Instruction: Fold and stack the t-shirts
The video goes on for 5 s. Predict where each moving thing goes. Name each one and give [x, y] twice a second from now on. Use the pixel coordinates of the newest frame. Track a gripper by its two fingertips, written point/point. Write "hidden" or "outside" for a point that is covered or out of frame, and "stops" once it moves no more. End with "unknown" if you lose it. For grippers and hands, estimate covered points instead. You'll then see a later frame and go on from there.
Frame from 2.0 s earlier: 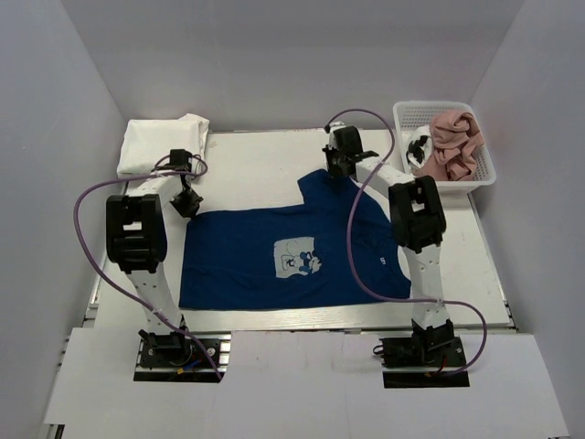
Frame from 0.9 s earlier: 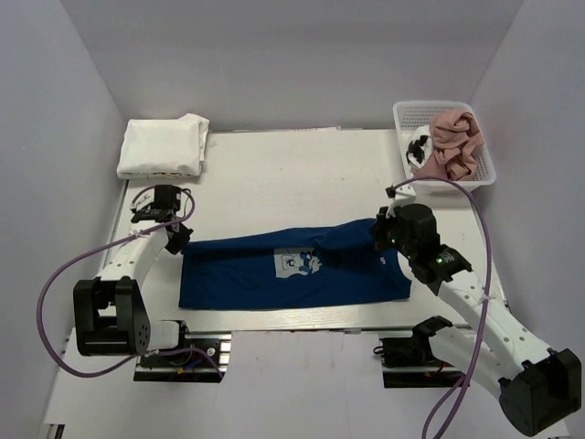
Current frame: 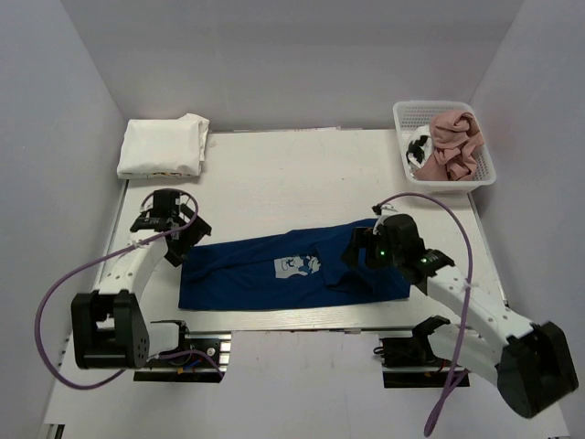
navy blue t-shirt: [297, 268] [297, 268] [296, 268] [294, 263] [293, 253] [292, 244] [296, 234] [308, 214] stops
robot's left gripper: [187, 257]/[208, 235] [192, 267]/[213, 247] [197, 252]/[222, 235] [207, 277]/[234, 265] [224, 303]/[254, 294] [243, 288]/[274, 289] [252, 303]/[282, 310] [299, 277]/[327, 281] [268, 273]/[298, 273] [253, 282]/[282, 278] [276, 276]/[281, 275]
robot's right gripper: [341, 257]/[365, 256] [338, 286]/[360, 285] [350, 268]/[376, 273] [348, 248]/[375, 253] [320, 181]/[344, 182] [320, 196]/[344, 197] [311, 195]/[334, 196] [309, 164]/[331, 166] [321, 172]/[345, 170] [334, 283]/[358, 285] [323, 290]/[340, 292]

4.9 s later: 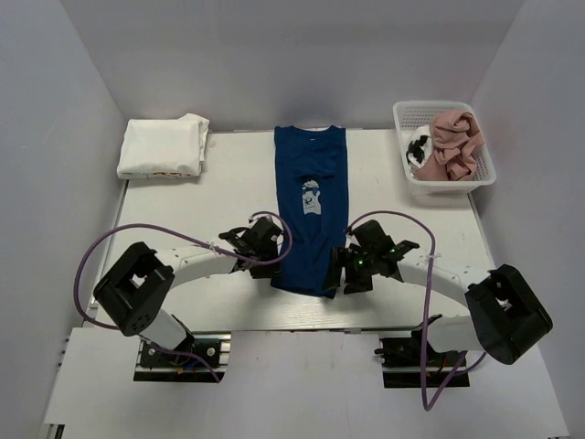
navy blue t-shirt: [311, 210] [310, 214] [307, 214] [306, 202] [306, 191] [306, 188] [305, 188] [305, 188] [305, 188] [303, 205] [300, 217]
robot's left gripper: [271, 275]/[281, 274] [281, 286]/[281, 286] [275, 296]/[275, 296] [287, 240]/[287, 240] [278, 199]/[278, 199] [272, 196]/[276, 194] [251, 194]/[276, 185] [259, 237]/[278, 231] [274, 236]/[274, 236] [269, 245]/[269, 245] [264, 231]/[264, 231]
robot's right gripper: [322, 289]/[343, 291] [334, 295]/[334, 295] [333, 297]/[333, 297] [324, 240]/[324, 240] [327, 198]/[327, 198] [327, 191]/[334, 193] [318, 190]/[340, 193] [323, 232]/[344, 237] [327, 235]/[331, 236] [335, 249]/[335, 249] [334, 242]/[334, 242]

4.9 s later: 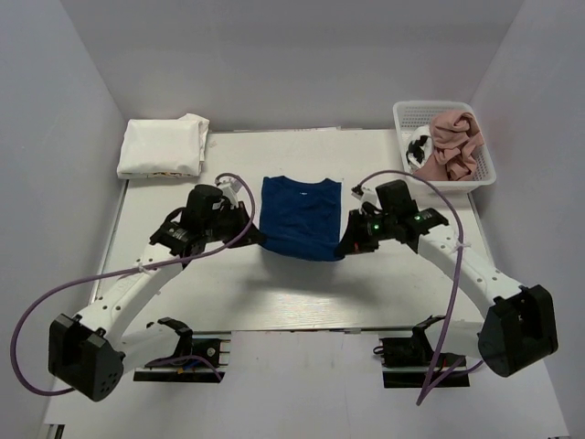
navy blue t-shirt: [301, 219] [299, 212] [299, 209] [300, 207] [300, 207] [300, 207] [294, 203] [270, 192] [233, 167] [203, 137] [191, 133]
robot's left gripper: [265, 237]/[265, 237] [261, 200]/[261, 200] [266, 174]/[266, 174] [269, 174]/[277, 172] [253, 185]/[277, 178] [265, 204]/[280, 203] [278, 203]/[278, 203] [245, 180]/[246, 181] [207, 142]/[208, 142] [176, 111]/[177, 111] [162, 113]/[163, 114]
robot's right gripper: [335, 252]/[335, 252] [330, 221]/[330, 221] [334, 199]/[334, 199] [333, 191]/[339, 194] [334, 181]/[353, 189] [339, 196]/[359, 204] [341, 199]/[362, 207] [348, 199]/[371, 204] stops

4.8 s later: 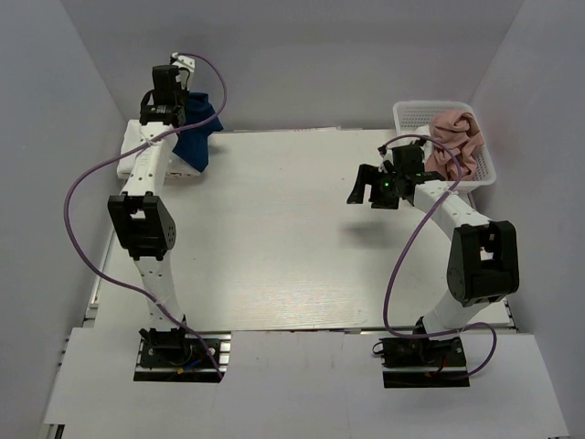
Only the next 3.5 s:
navy blue t-shirt: [195, 131] [182, 138] [174, 140] [171, 140] stops
robot's left gripper: [166, 107]/[168, 108] [146, 131]/[148, 131] [107, 141]/[133, 132] [125, 120]/[151, 111] [156, 134]/[176, 127] [149, 134]/[167, 124] [134, 111]/[155, 99] [160, 149]/[188, 141]
robot's right gripper: [349, 201]/[371, 205] [347, 195]/[369, 200] [341, 196]/[364, 202] [342, 198]/[364, 203] [340, 203]/[362, 208] [337, 204]/[358, 209] [331, 200]/[353, 203] [338, 211]/[358, 212]

